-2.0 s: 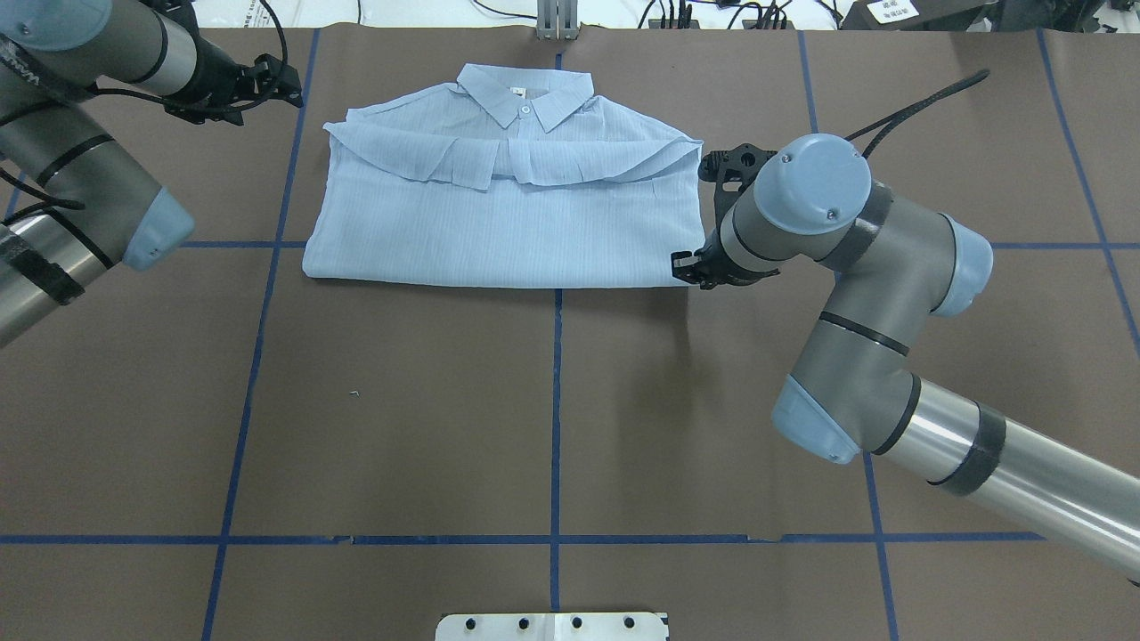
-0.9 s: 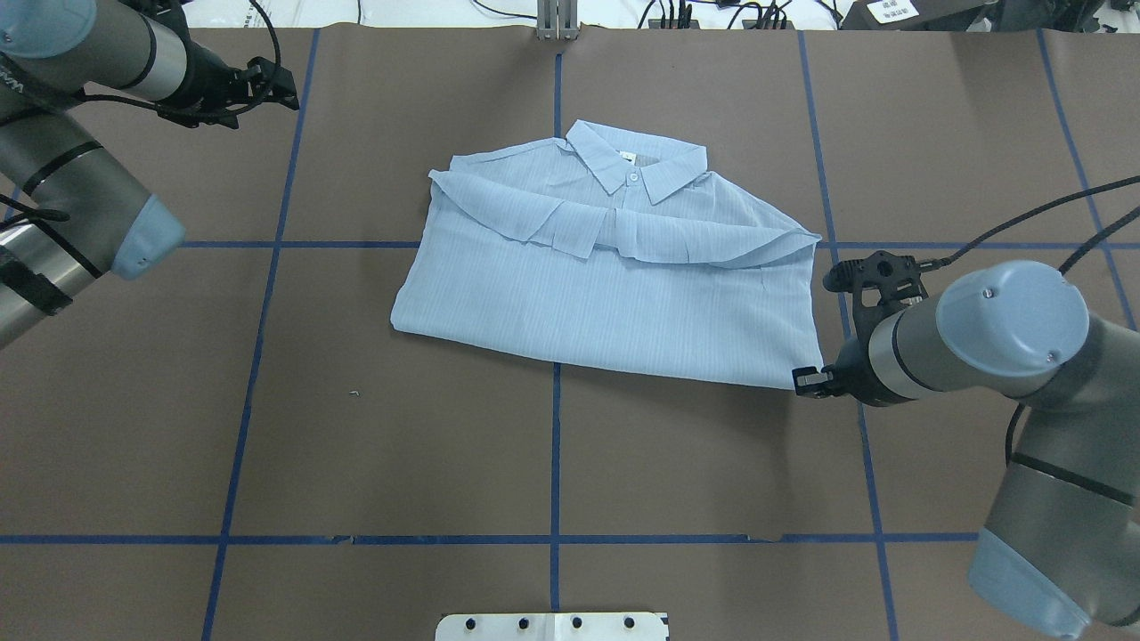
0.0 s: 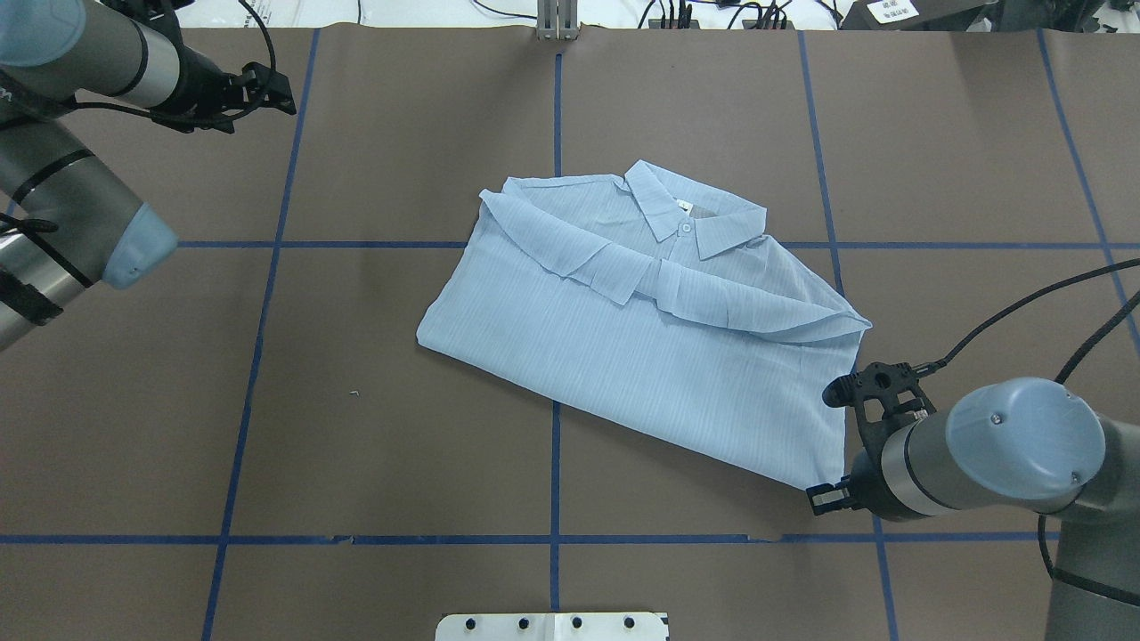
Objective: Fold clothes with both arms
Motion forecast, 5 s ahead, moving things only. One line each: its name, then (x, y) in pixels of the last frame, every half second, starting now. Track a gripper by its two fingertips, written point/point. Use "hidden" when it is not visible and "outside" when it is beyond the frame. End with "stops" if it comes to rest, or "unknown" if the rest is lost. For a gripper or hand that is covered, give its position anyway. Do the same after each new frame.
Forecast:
light blue collared shirt: (654, 328) (664, 347) (670, 360) (681, 391) (688, 411) stops
robot's left gripper: (236, 125)/(293, 109) (236, 127)/(293, 111) (238, 128)/(294, 112) (239, 129)/(296, 113) (240, 130)/(296, 114) (256, 145)/(313, 129) (339, 224)/(395, 201) (420, 303)/(474, 273) (438, 358)/(494, 331) (437, 369)/(489, 344) (450, 366)/(479, 352)
robot's right gripper: (832, 495)/(832, 495) (837, 531)/(838, 530) (834, 557)/(834, 556) (828, 603)/(828, 603) outside (718, 622)/(787, 596) (695, 457)/(769, 445) (739, 356)/(813, 350) (747, 344)/(820, 340) stops

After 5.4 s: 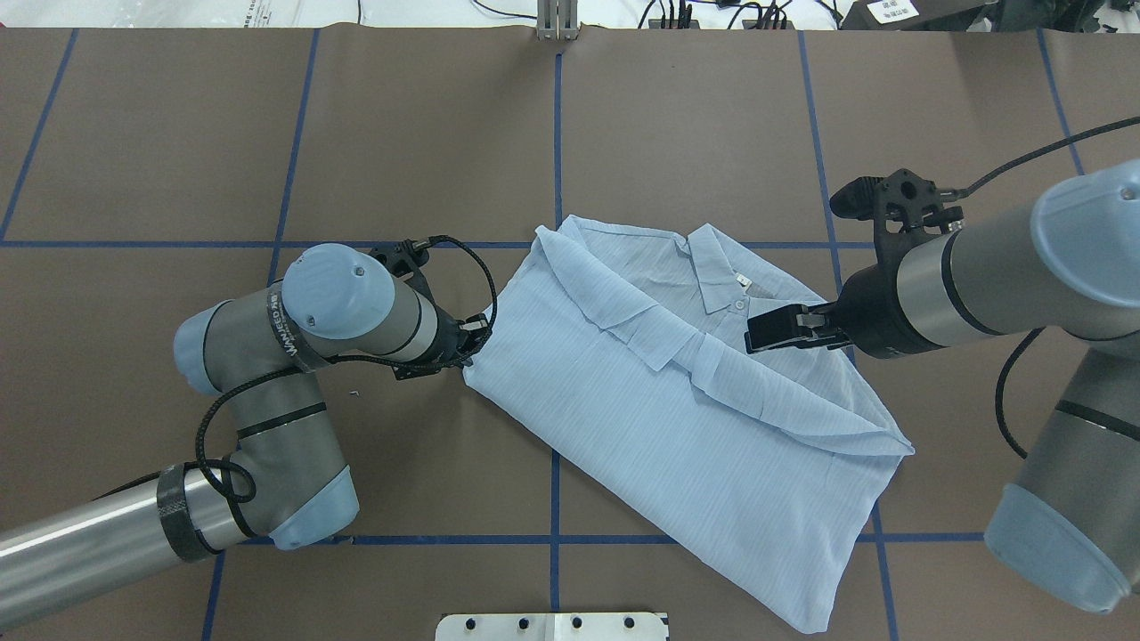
light blue collared shirt: (688, 411) (686, 410) (638, 389) (602, 365) (580, 339) (574, 316) (569, 299) stops
robot's left gripper: (462, 362)/(472, 357) (462, 355)/(463, 355) (420, 298)/(421, 298) (398, 229)/(399, 229) (435, 172)/(436, 171) (451, 132)/(451, 132) (451, 118)/(452, 118) (451, 114)/(451, 114) (451, 109)/(452, 109) (440, 113)/(464, 104) (406, 98)/(461, 84)

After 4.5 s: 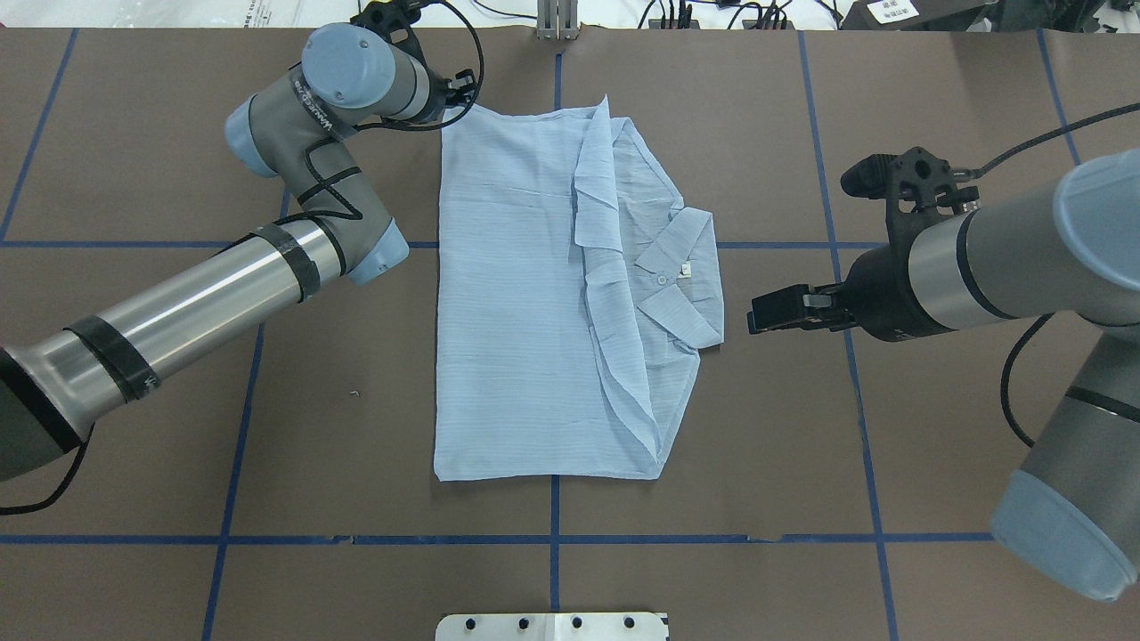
robot's left gripper: (438, 113)/(465, 103) (403, 96)/(458, 82) (331, 89)/(391, 83) (261, 120)/(322, 116) (226, 147)/(288, 143) (223, 154)/(285, 150) (223, 157)/(284, 153) (225, 159)/(286, 155) stops
robot's right gripper: (752, 324)/(826, 321) (752, 321)/(826, 318) (704, 300)/(776, 297) (655, 305)/(726, 299) (613, 351)/(681, 334) (603, 377)/(667, 350) (593, 393)/(655, 362) (599, 407)/(659, 376) (619, 411)/(678, 379) (627, 409)/(684, 377) (661, 384)/(718, 351)

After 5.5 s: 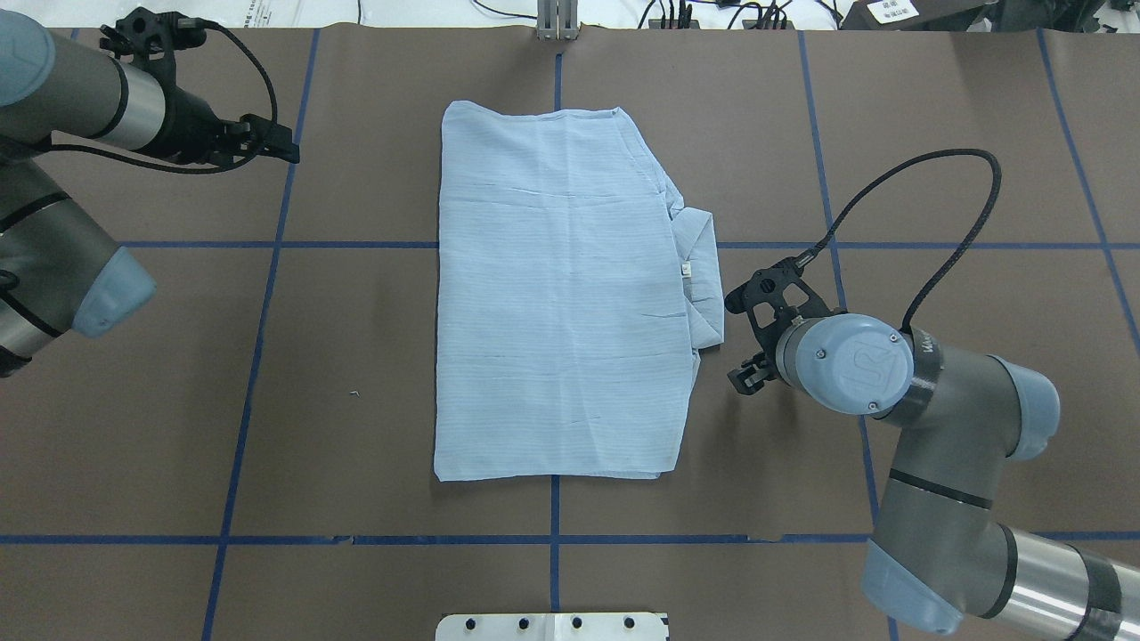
robot's left gripper: (236, 161)/(297, 156) (234, 162)/(295, 158) (232, 164)/(292, 161) (230, 166)/(290, 162) (232, 169)/(292, 163) (275, 228)/(334, 216) (338, 332)/(400, 312) (397, 452)/(463, 427) (407, 482)/(469, 459) (415, 480)/(469, 461) (429, 476)/(467, 462)
robot's right gripper: (749, 366)/(807, 330) (737, 339)/(798, 304) (672, 279)/(734, 247) (647, 243)/(708, 214) (629, 250)/(691, 227) (652, 284)/(716, 266) (670, 316)/(735, 308) (675, 337)/(742, 333) stops

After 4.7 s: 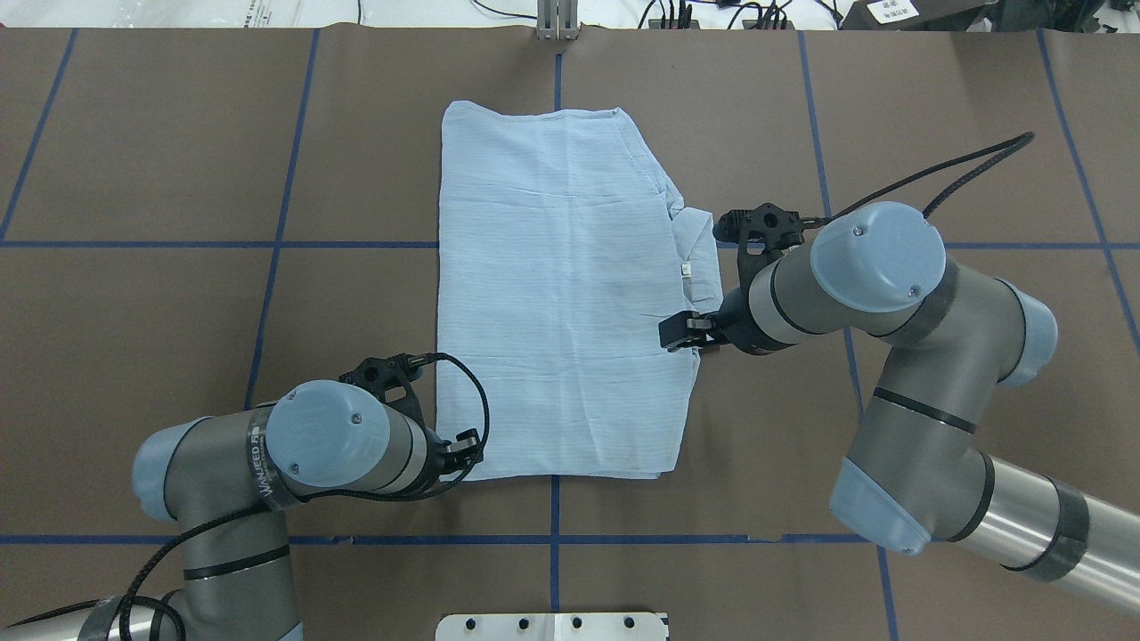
robot's left gripper: (422, 478)/(467, 462) (434, 475)/(468, 462) (442, 467)/(460, 460) (453, 447)/(453, 447) stops
robot's right gripper: (672, 344)/(739, 341) (673, 344)/(740, 341) (674, 344)/(741, 341) (665, 358)/(732, 358) (627, 423)/(695, 431) (617, 466)/(685, 484) (627, 467)/(695, 485) (629, 453)/(695, 476) (624, 447)/(689, 473) (617, 452)/(681, 478) (619, 461)/(684, 486)

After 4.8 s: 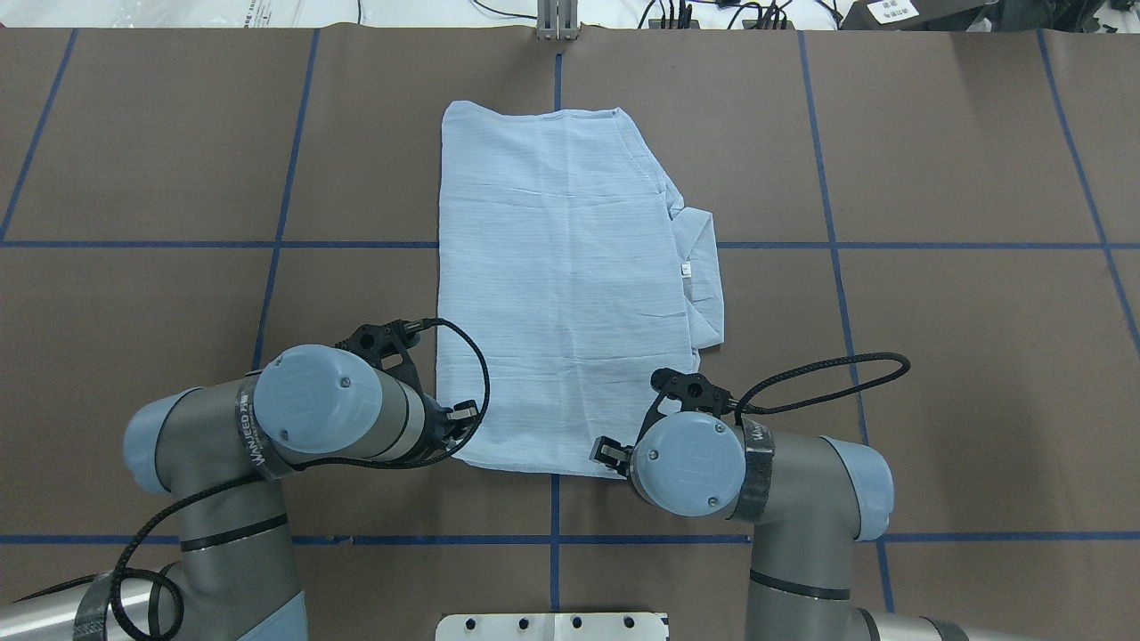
light blue collared shirt: (568, 296) (568, 296) (568, 296) (568, 296) (568, 296) (568, 296) (569, 300) (569, 334) (568, 369) (566, 349) (565, 326)
robot's left gripper: (450, 439)/(450, 439) (449, 439)/(449, 439) (448, 439)/(449, 439) (447, 438)/(448, 438) (447, 438)/(447, 438) (447, 438)/(447, 438) (451, 440)/(452, 440) (457, 481)/(457, 481) (427, 547)/(428, 546) (413, 463)/(413, 463) (412, 300)/(412, 300)
robot's right gripper: (617, 460)/(682, 485) (623, 462)/(684, 486) (625, 463)/(680, 484) (631, 466)/(668, 481) (640, 468)/(646, 471) (642, 467)/(642, 467) (641, 466)/(641, 466) (637, 499)/(637, 499) (646, 531)/(647, 531) (635, 440)/(635, 440) (624, 316)/(625, 316)

